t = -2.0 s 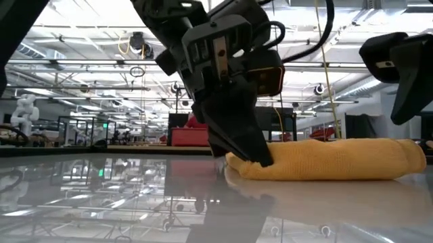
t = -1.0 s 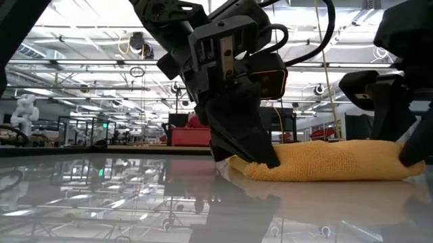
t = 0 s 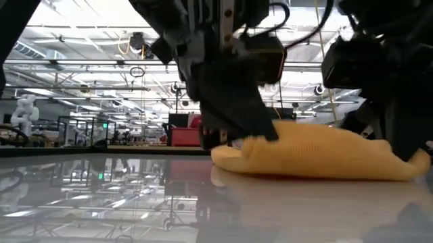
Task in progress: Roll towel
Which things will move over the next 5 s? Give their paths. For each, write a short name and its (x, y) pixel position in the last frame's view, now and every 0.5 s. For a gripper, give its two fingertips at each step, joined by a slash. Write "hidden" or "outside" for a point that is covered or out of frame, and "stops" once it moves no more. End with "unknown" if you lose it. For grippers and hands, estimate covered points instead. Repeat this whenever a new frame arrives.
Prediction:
yellow towel: (321, 153) (306, 151) (298, 155) (297, 154) (296, 153) (297, 153) (299, 159) (295, 161) (288, 160) (282, 161) (275, 162)
robot's left gripper: (274, 139)/(274, 137) (250, 150)/(251, 148) (251, 156)/(252, 154) (236, 162)/(240, 144) (251, 71)/(243, 60) (272, 104)/(265, 105) (259, 145)/(250, 153) (251, 170)/(250, 173) (249, 173)/(249, 173) (258, 169)/(258, 169) (269, 162)/(269, 162)
robot's right gripper: (396, 160)/(396, 160) (369, 141)/(369, 141) (356, 152)/(356, 152) (364, 175)/(364, 175) (363, 174)/(363, 175) (361, 174)/(361, 174) (357, 172)/(357, 173) (348, 156)/(347, 164) (371, 83)/(336, 101) (381, 141)/(343, 135) (359, 173)/(329, 161)

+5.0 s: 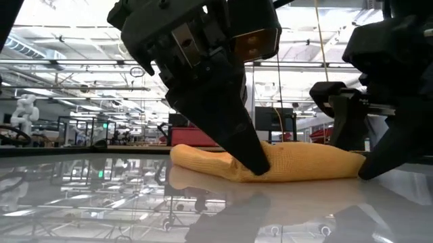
yellow towel: (275, 162) (287, 161) (332, 152) (328, 155) (322, 159) (321, 157) (322, 156) (322, 158) stops
robot's left gripper: (269, 162)/(269, 162) (256, 168)/(256, 167) (240, 150)/(240, 149) (238, 146)/(238, 144) (228, 156)/(231, 151) (229, 163)/(239, 152) (232, 114)/(235, 97) (260, 84)/(253, 73) (272, 121)/(266, 110) (266, 141)/(262, 137) (265, 169)/(261, 167)
robot's right gripper: (359, 173)/(329, 161) (363, 181)/(360, 181) (418, 150)/(417, 151) (401, 164)/(399, 167) (380, 172)/(378, 175) (386, 177)/(384, 180) (385, 178)/(384, 180) (383, 177)/(382, 179) (376, 174)/(374, 177) (376, 173)/(375, 176) (375, 165)/(373, 169)

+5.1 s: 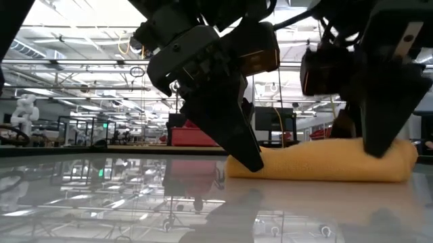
yellow towel: (322, 161) (322, 157) (319, 160) (316, 162) (320, 161) (327, 157) (337, 149) (342, 149) (346, 152) (352, 154) (352, 154)
robot's left gripper: (265, 169)/(261, 168) (262, 171)/(260, 170) (263, 170)/(263, 169) (262, 170)/(261, 169) (255, 175)/(246, 168) (249, 177)/(244, 183) (258, 156)/(258, 154) (258, 133)/(258, 130) (259, 148)/(262, 139) (243, 166)/(251, 147) (267, 78)/(260, 56)
robot's right gripper: (372, 154)/(368, 162) (403, 82)/(365, 108) (421, 132)/(371, 129) (393, 183)/(358, 170) (365, 179)/(364, 179) (391, 151)/(390, 152) (432, 136)/(431, 137) outside (430, 172)/(426, 175) outside/(430, 187) outside/(427, 187)

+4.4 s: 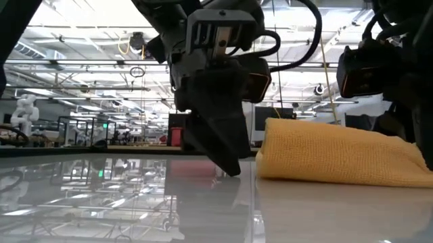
yellow towel: (352, 154) (352, 154) (352, 154) (352, 159) (352, 162) (350, 157) (350, 157) (348, 159) (346, 161) (356, 160) (369, 155)
robot's left gripper: (241, 168)/(249, 150) (260, 95)/(257, 75) (288, 100)/(282, 87) (291, 131)/(287, 124) (287, 160)/(285, 158) (286, 163)/(285, 160) (286, 164)/(285, 161) (285, 164)/(283, 159) (284, 164)/(282, 157) (283, 150)/(283, 134) (296, 75)/(296, 60)
robot's right gripper: outside/(431, 187) outside/(428, 187) (432, 182)/(426, 187) (429, 180)/(423, 185) (425, 170)/(415, 177) (408, 131)/(391, 148) outside/(399, 83) outside/(395, 140) (420, 183)/(389, 174) outside outside

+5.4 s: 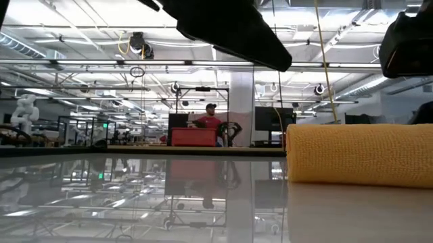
yellow towel: (371, 155) (371, 155) (371, 155) (371, 155) (371, 156) (370, 156) (369, 151) (367, 146) (365, 143) (365, 151) (366, 158)
robot's left gripper: (292, 65)/(293, 61) (312, 82)/(310, 78) (318, 139)/(315, 151) (327, 113)/(326, 126) (331, 126)/(324, 137) (324, 150)/(317, 158) (321, 158)/(319, 158) (302, 144)/(300, 141) (324, 122)/(324, 118) (305, 161)/(306, 158) (317, 155)/(319, 123)

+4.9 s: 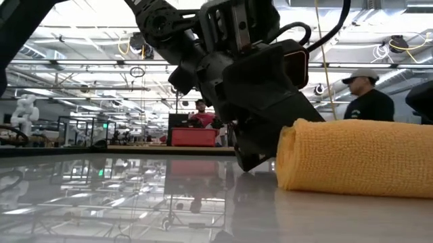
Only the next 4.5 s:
robot's left gripper: (317, 160)/(320, 133) (312, 101)/(306, 77) (335, 80)/(325, 72) (331, 126)/(325, 133) (335, 159)/(336, 160) (324, 150)/(324, 148) (315, 158)/(316, 156) (312, 162)/(313, 160) (311, 161)/(312, 159) (308, 162)/(311, 152)
robot's right gripper: outside outside outside outside outside outside outside outside outside outside/(423, 162)

